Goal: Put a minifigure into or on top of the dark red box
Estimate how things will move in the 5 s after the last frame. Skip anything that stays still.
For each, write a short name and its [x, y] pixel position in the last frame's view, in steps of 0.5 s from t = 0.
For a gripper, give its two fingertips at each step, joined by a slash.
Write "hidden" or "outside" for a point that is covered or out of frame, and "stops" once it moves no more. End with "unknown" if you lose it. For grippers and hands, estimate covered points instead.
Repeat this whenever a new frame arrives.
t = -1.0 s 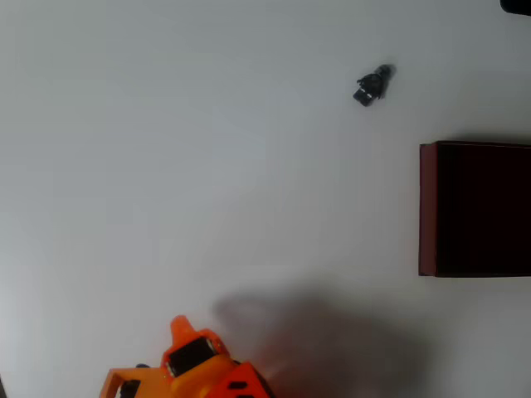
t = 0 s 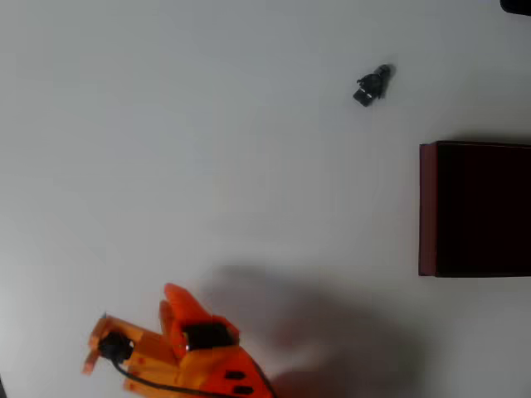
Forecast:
gripper: [167, 302]/[168, 293] [228, 278]/[250, 265] [273, 243]/[302, 239] [290, 196]/[318, 197] [335, 164]/[364, 174] [334, 131]/[363, 148] [336, 107]/[363, 125] [335, 101]/[360, 118] [353, 94]/[378, 110] [358, 87]/[366, 93] [377, 93]/[384, 97]

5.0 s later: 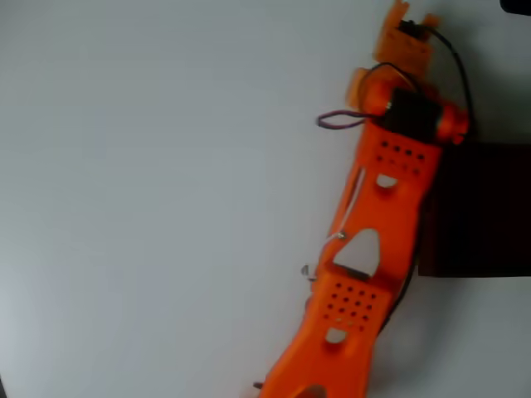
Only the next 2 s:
gripper: [377, 93]/[384, 97] [517, 154]/[526, 157] [499, 217]/[513, 220] [487, 210]/[513, 204] [242, 222]/[244, 211]

